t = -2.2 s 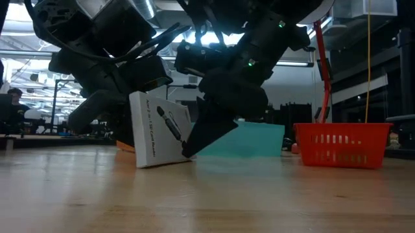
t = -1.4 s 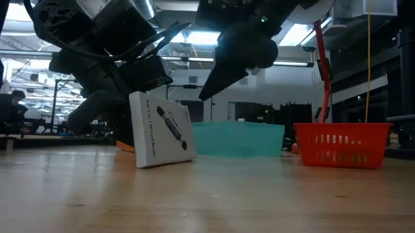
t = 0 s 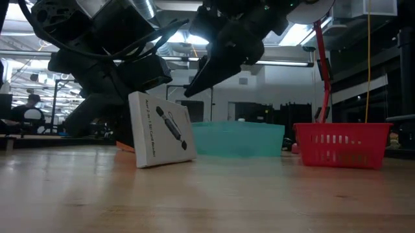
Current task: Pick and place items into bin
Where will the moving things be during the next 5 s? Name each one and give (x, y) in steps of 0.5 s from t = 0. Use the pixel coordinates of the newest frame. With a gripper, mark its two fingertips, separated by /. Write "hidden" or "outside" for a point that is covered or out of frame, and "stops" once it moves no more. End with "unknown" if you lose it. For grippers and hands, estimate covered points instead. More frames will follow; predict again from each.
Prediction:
white card reader box: (163, 131) (163, 131) (163, 131) (163, 130) (162, 130) (161, 129) (167, 124) (158, 106) (150, 88) (148, 71) (154, 84)
robot's left gripper: (165, 161)/(165, 161) (166, 161)/(166, 161) (166, 160)/(166, 161) (166, 161)/(166, 161) (166, 161)/(165, 161) (160, 149)/(160, 149) (139, 99)/(139, 99) (124, 87)/(124, 87) (115, 76)/(115, 76) (99, 71)/(99, 71) (94, 72)/(94, 72)
robot's right gripper: (191, 91)/(186, 95) (189, 108)/(182, 113) (184, 113)/(177, 117) (185, 114)/(176, 120) (184, 111)/(176, 116) (190, 116)/(189, 117) (191, 105)/(191, 106) (190, 93)/(190, 93) (174, 78)/(174, 79) (167, 62)/(167, 62) (171, 70)/(172, 70)

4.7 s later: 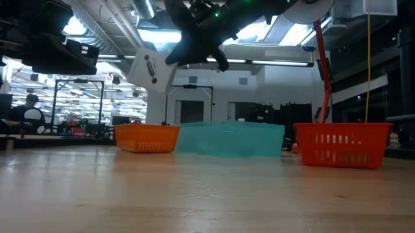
white card reader box: (152, 72) (155, 92) (147, 97) (141, 112) (141, 123) (143, 126) (146, 129) (148, 138) stops
robot's left gripper: (94, 72)/(94, 72) (94, 72)/(94, 72) (95, 71)/(95, 71) (93, 75)/(93, 75) (92, 77)/(92, 77) (92, 78)/(91, 78) (91, 78)/(91, 78) (93, 79)/(93, 79) (94, 50)/(94, 50) (76, 47)/(76, 47) (82, 48)/(82, 48)
robot's right gripper: (169, 62)/(169, 62) (169, 81)/(169, 81) (161, 86)/(162, 87) (153, 100)/(154, 100) (150, 101)/(156, 104) (151, 101)/(158, 103) (160, 105)/(165, 106) (151, 90)/(156, 90) (135, 74)/(135, 74) (133, 76)/(133, 76) (150, 42)/(150, 42)

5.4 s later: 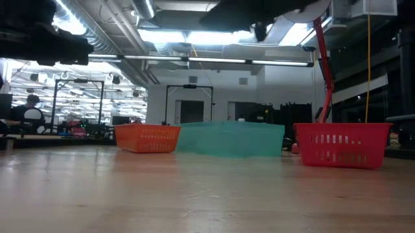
robot's left gripper: (90, 49)/(90, 49) (108, 59)/(108, 59) (114, 53)/(114, 53) (116, 55)/(116, 55) (117, 58)/(117, 58) stops
robot's right gripper: (198, 25)/(198, 25) (244, 18)/(244, 18) (248, 24)/(248, 24) (285, 38)/(285, 38) (312, 67)/(312, 67) (313, 71)/(313, 71) (313, 71)/(313, 71) (344, 46)/(344, 46) (367, 49)/(366, 49) (368, 39)/(368, 39) (368, 39)/(368, 39)

